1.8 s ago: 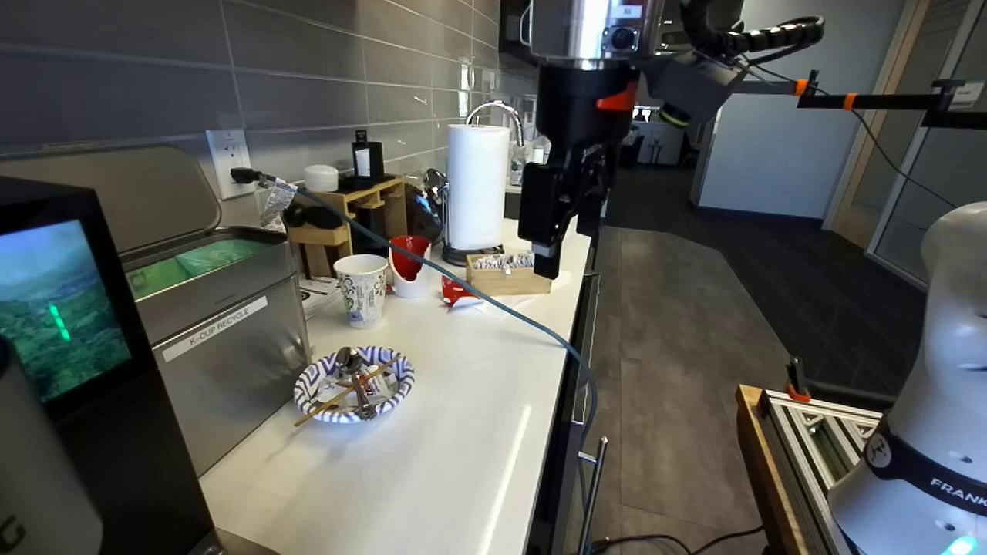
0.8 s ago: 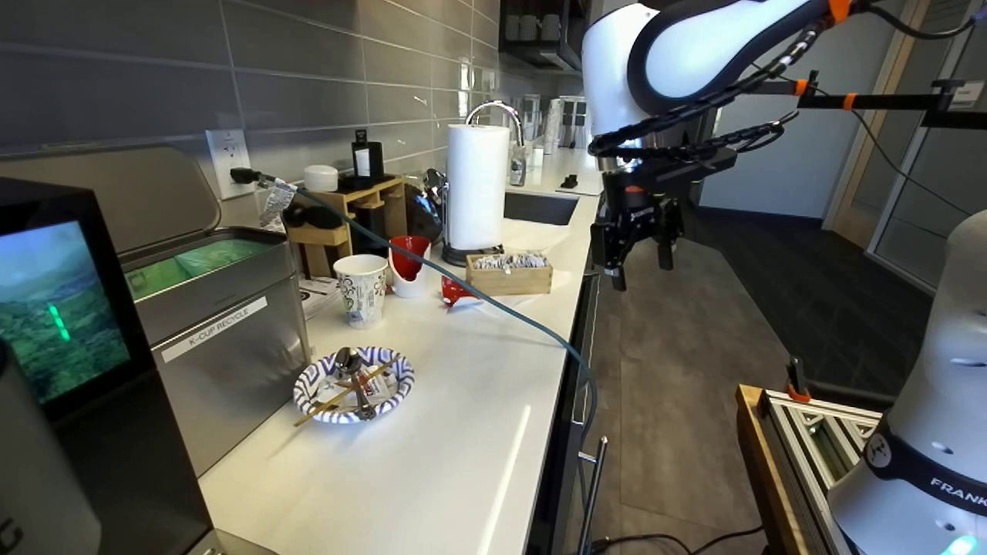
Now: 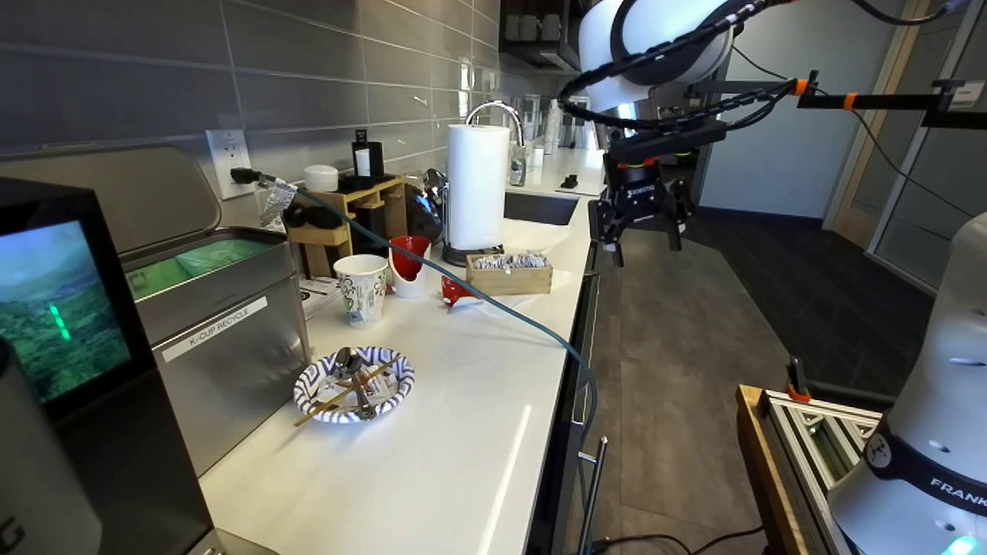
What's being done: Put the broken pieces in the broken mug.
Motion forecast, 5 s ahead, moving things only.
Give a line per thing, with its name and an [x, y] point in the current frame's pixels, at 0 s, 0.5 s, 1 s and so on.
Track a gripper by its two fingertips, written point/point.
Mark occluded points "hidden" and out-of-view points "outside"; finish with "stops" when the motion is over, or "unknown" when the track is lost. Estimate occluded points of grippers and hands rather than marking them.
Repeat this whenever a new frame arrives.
gripper: [674, 250]/[622, 266] [631, 233]/[575, 241] [582, 209]/[531, 216] [559, 210]/[513, 211] [512, 231]/[477, 218] [510, 275]/[476, 255] [518, 281]/[483, 261] [524, 300]/[493, 279] [518, 287]/[488, 264] [508, 278]/[476, 254] [508, 278]/[476, 254]

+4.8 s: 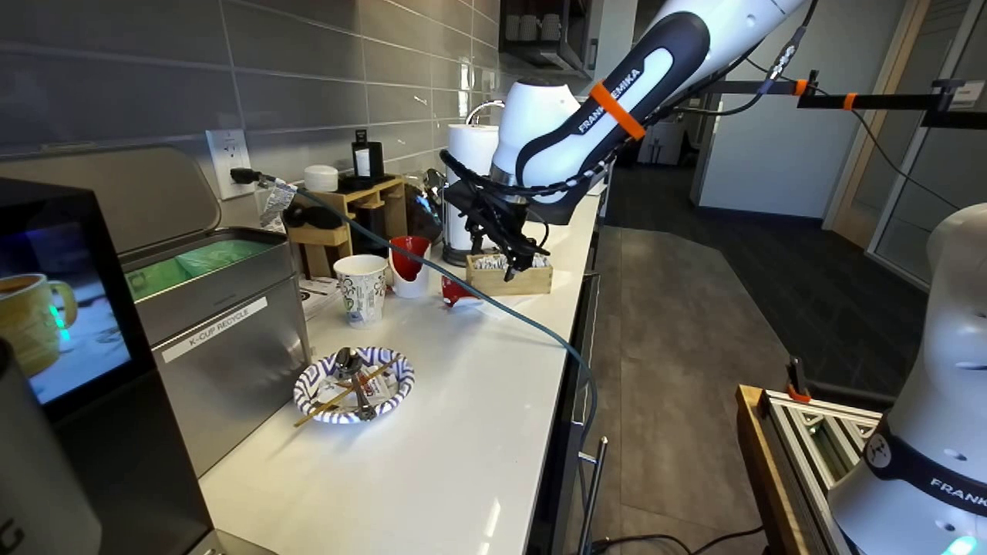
large red and white mug shard: [460, 291] [460, 291] [460, 291] [459, 291] [458, 291] [454, 283] [450, 274] [446, 265] [434, 254] [418, 247] [413, 247]
small red mug shard: [455, 293] [455, 293] [455, 293] [455, 293] [455, 293] [451, 284] [446, 274] [441, 265] [429, 255] [413, 248] [409, 248]
gripper: [508, 278]/[476, 254] [508, 280]/[476, 256] [503, 303]/[468, 280] [487, 313]/[456, 290] [472, 305]/[448, 285] [462, 304]/[455, 298] [456, 285]/[453, 282] [468, 268]/[464, 265] [453, 260]/[450, 257] [427, 257]/[424, 254] [425, 255]/[422, 252]

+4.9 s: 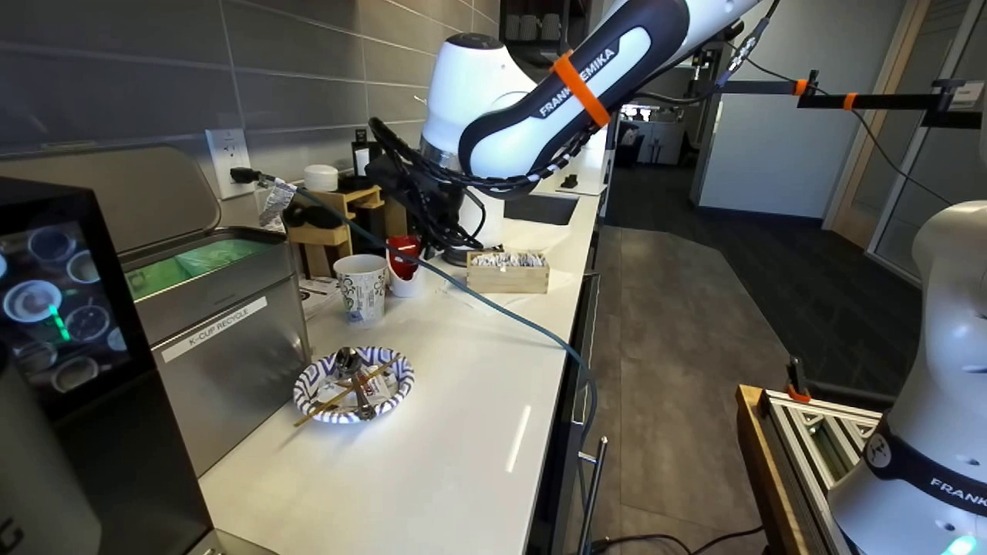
large red and white mug shard: [415, 247] [409, 247] [404, 247] [403, 248] [404, 237] [400, 239] [396, 240] [394, 242] [397, 247] [400, 252] [401, 253]
small red mug shard: [410, 248] [405, 247] [399, 247] [394, 300] [386, 298] stops
gripper: [428, 257]/[424, 254] [418, 249]/[414, 247] [417, 249]/[414, 246] [417, 249]/[414, 246] [424, 236]/[420, 233] [423, 229]/[419, 226] [414, 227]/[410, 225] [413, 238]/[409, 236] stops

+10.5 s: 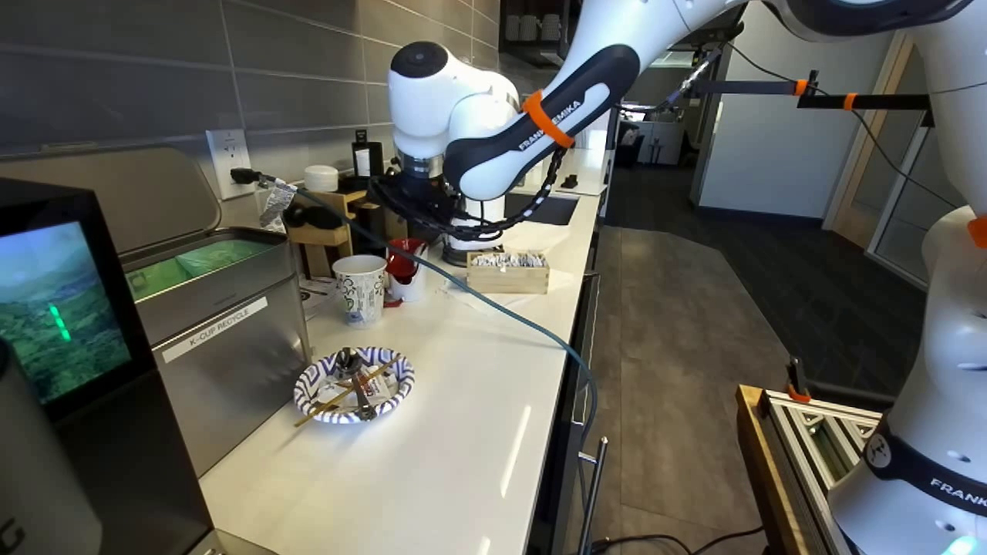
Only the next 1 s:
gripper: [446, 221]/[404, 209] [467, 216]/[424, 203] [471, 209]/[428, 187]

